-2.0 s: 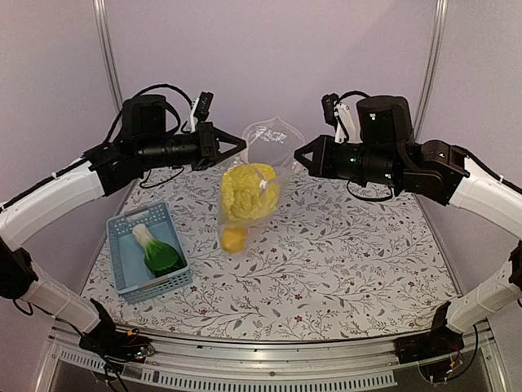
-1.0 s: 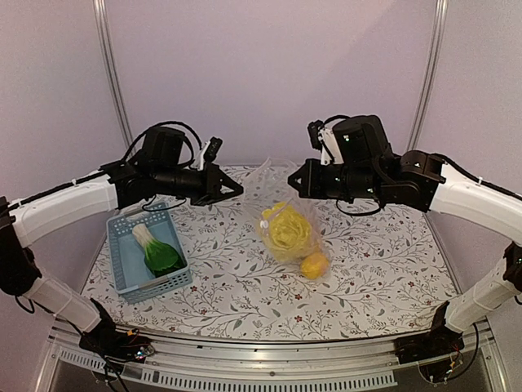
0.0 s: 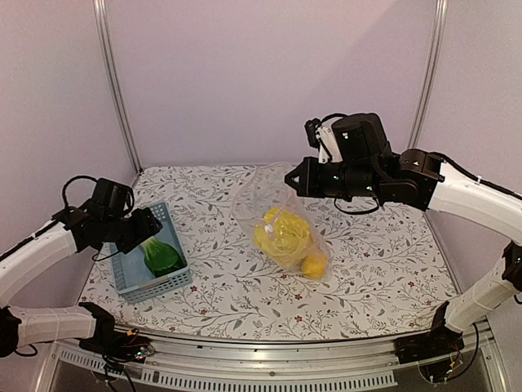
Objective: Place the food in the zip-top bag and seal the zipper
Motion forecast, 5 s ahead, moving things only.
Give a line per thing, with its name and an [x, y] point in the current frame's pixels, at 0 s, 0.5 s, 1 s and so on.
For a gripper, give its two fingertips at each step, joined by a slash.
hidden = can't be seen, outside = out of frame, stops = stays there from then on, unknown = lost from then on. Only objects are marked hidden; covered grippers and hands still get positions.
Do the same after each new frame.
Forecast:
clear zip-top bag: [279, 220] [278, 221] [277, 221] [277, 221] [277, 222] [274, 223] [265, 228] [262, 234] [261, 240] [260, 247] [260, 251]
green bok choy: [159, 252] [159, 252] [159, 252] [160, 252] [156, 248] [134, 218] [149, 207] [171, 235] [185, 255] [196, 264] [199, 268]
yellow cabbage: [283, 235] [282, 236] [281, 237] [280, 237] [280, 238] [278, 239] [271, 246] [266, 251] [262, 255] [260, 259] [258, 263]
yellow lemon: [314, 265] [313, 265] [313, 265] [313, 265] [313, 265] [310, 265] [302, 265] stops
robot's left gripper: [141, 238]/[161, 225] [136, 249]/[149, 237] [139, 248]/[151, 237] [147, 245]/[156, 237] [141, 238]/[148, 232] [113, 202]/[122, 196] [152, 174]/[155, 171] [194, 208]/[193, 204] [209, 241]/[210, 235] [216, 244]/[219, 237] [221, 245]/[224, 238]
robot's right gripper: [287, 179]/[287, 179] [287, 178]/[287, 178] [284, 179]/[284, 179] [284, 179]/[284, 179] [282, 179]/[282, 179] [281, 180]/[281, 180] [274, 189]/[274, 189] [267, 194]/[267, 194] [254, 206]/[254, 206] [247, 214]/[247, 214] [240, 225]/[240, 225]

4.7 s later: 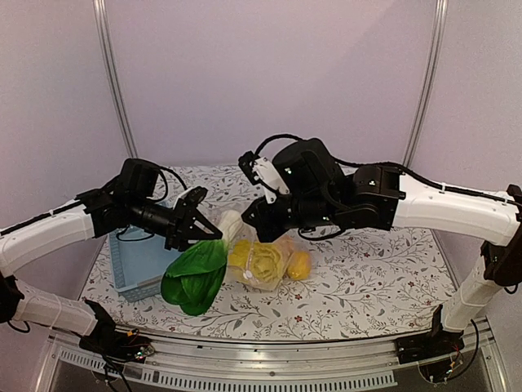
clear zip-top bag: [259, 249] [260, 253] [261, 256] [261, 260] stops
green bok choy: [200, 266] [199, 270] [199, 274] [200, 279] [199, 286] [196, 291] [196, 291] [197, 291] [199, 290] [202, 289] [206, 285]
yellow lemon: [299, 265] [300, 264] [301, 264] [303, 263] [308, 260] [309, 258] stops
robot's left gripper: [217, 243]/[220, 236] [221, 249]/[225, 242] [214, 257]/[222, 250] [209, 259]/[220, 255] [205, 262]/[223, 262] [180, 283]/[201, 290] [171, 297]/[200, 309] [175, 300]/[199, 311] [181, 303]/[193, 309] [193, 304]/[195, 305] [194, 297]/[194, 297]
robot's right gripper: [244, 218]/[244, 218] [238, 228]/[238, 228] [233, 235]/[233, 235] [229, 245]/[229, 245] [230, 246]/[230, 246] [232, 243]/[232, 243] stops

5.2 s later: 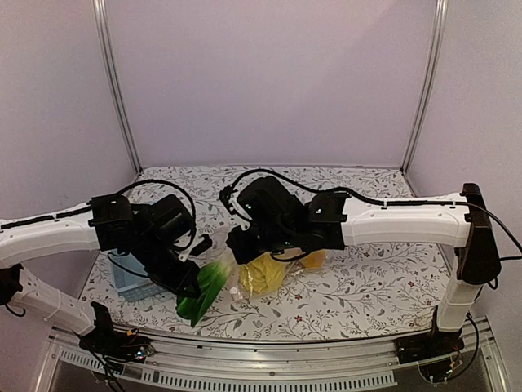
green bok choy: [208, 283] [209, 273] [211, 262] [218, 257] [223, 264] [223, 265] [223, 265] [224, 265] [225, 264] [228, 260] [234, 252]
yellow lemon: [312, 256] [310, 258] [303, 261] [303, 260] [304, 258] stops
robot's left gripper: [197, 295]/[198, 296] [196, 282]/[197, 282] [203, 269]/[203, 269] [207, 258]/[214, 262] [185, 252]/[209, 263] [181, 270]/[206, 279] [190, 270]/[215, 288] [194, 268]/[217, 285] [201, 277]/[212, 285] [209, 268]/[210, 268] [221, 251]/[221, 251]
robot's right gripper: [229, 243]/[229, 243] [223, 255]/[223, 255] [215, 258]/[215, 258] [223, 251]/[223, 251] [230, 246]/[230, 246] [230, 246]/[230, 246] [230, 246]/[230, 246] [231, 246]/[231, 246] [232, 246]/[232, 246] [231, 248]/[231, 248] [227, 244]/[227, 244]

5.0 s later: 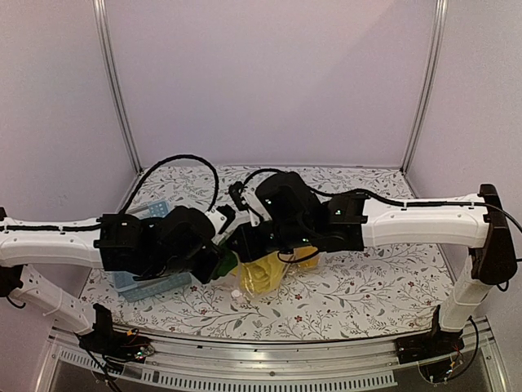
clear zip-top bag: [262, 260] [261, 257] [265, 256] [268, 254] [270, 248] [270, 246] [270, 246] [270, 245] [271, 244] [271, 227] [264, 213]
green bok choy: [233, 252] [238, 247] [245, 244] [249, 240] [253, 235] [254, 232] [254, 232] [254, 231] [254, 229] [258, 210] [261, 198]
yellow cabbage: [260, 269] [257, 269] [261, 268] [263, 265] [270, 261] [270, 258] [270, 258] [270, 257] [271, 257] [270, 242] [265, 227]
yellow lemon: [306, 256] [302, 258] [307, 259] [311, 258] [314, 256] [315, 256] [315, 256] [315, 256] [315, 256] [304, 258] [281, 261]
orange fruit: hidden [297, 247] [304, 245] [308, 244] [308, 242] [307, 240] [307, 240] [307, 239] [307, 238] hidden hidden
robot's left gripper: [220, 252]/[220, 252] [224, 246]/[224, 246] [235, 242]/[235, 242] [225, 232]/[239, 242] [190, 217]/[220, 231] [197, 254]/[219, 251] [211, 255]/[221, 252] [214, 258]/[221, 255] [220, 255]/[220, 255] [233, 214]/[233, 214] [244, 182]/[244, 182]
robot's right gripper: [228, 244]/[228, 244] [228, 235]/[228, 235] [233, 237]/[233, 237] [241, 229]/[241, 229] [254, 220]/[254, 220] [256, 216]/[256, 216] [257, 217]/[257, 217] [256, 214]/[256, 214] [256, 214]/[256, 214] [253, 206]/[273, 201] [296, 179]/[328, 170]

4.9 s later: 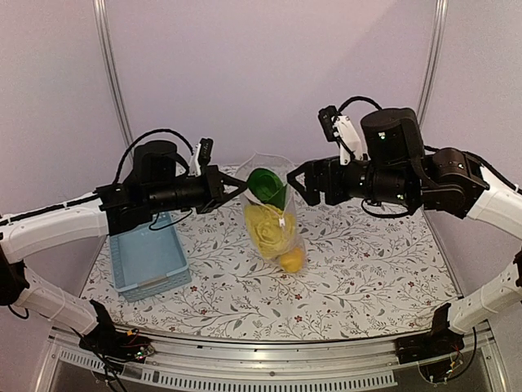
clear zip-top bag: [270, 213] [242, 212] [238, 214] [237, 215] [236, 214] [236, 214] [235, 214] [237, 215] [252, 224] [255, 240] [258, 245]
green bok choy: [268, 198] [238, 199] [237, 199] [234, 198] [232, 198] [231, 198] [231, 197] [232, 198] [236, 212] [231, 231] [234, 233]
yellow cabbage: [270, 228] [246, 222] [243, 222] [243, 222] [243, 222] [242, 221] [241, 221] [240, 219] [256, 228] [259, 244] [261, 246]
yellow lemon: [290, 260] [244, 267] [234, 271] [238, 272] [240, 272] [240, 272] [237, 272] [244, 273] [292, 275] [302, 294] [305, 292]
orange fruit: hidden [198, 245] [206, 243] [205, 246] [203, 249] [203, 249] [204, 249] [206, 247] hidden [256, 295] [261, 291]
robot's left gripper: [245, 185]/[245, 185] [232, 167]/[232, 167] [229, 168]/[229, 168] [227, 168]/[227, 168] [226, 168]/[226, 168] [224, 168]/[224, 168] [223, 168]/[223, 168] [201, 154]/[220, 144] [216, 131]/[226, 145] [258, 158]/[258, 178] [271, 179]/[270, 190]
robot's right gripper: [288, 178]/[320, 169] [284, 213]/[311, 199] [279, 213]/[299, 207] [275, 210]/[284, 208] [277, 205]/[286, 203] [277, 201]/[286, 199] [276, 195]/[278, 194] [273, 185]/[273, 185] [268, 184]/[268, 184] [274, 188]/[274, 188] [275, 195]/[275, 195]

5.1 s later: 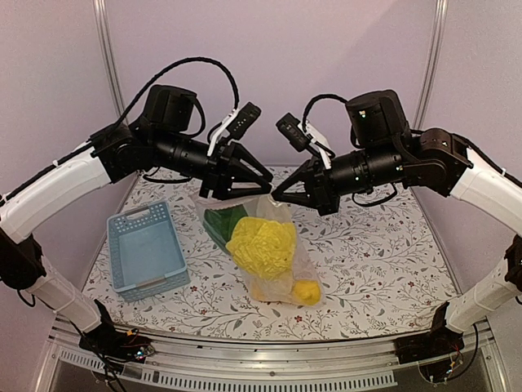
green bok choy: [235, 234] [233, 234] [232, 235] [230, 237] [227, 241] [227, 240] [228, 238] stops
yellow lemon: [306, 292] [303, 293] [303, 291] [304, 290] [305, 285] [305, 284] stops
robot's left gripper: [271, 179]/[270, 190] [273, 185]/[272, 189] [273, 186]/[271, 194] [273, 191]/[273, 196] [273, 193]/[273, 194] [272, 189]/[272, 191] [271, 186]/[271, 188] [269, 184]/[269, 185] [265, 184]/[266, 186] [261, 188]/[262, 189] [258, 187]/[258, 189]
robot's right gripper: [274, 195]/[274, 195] [274, 197]/[274, 197] [273, 198]/[273, 198] [273, 198]/[273, 198] [275, 196]/[275, 196] [276, 191]/[276, 191] [277, 189]/[277, 189] [277, 186]/[277, 186] [277, 185]/[277, 185] [281, 187]/[281, 187] [286, 185]/[286, 185]

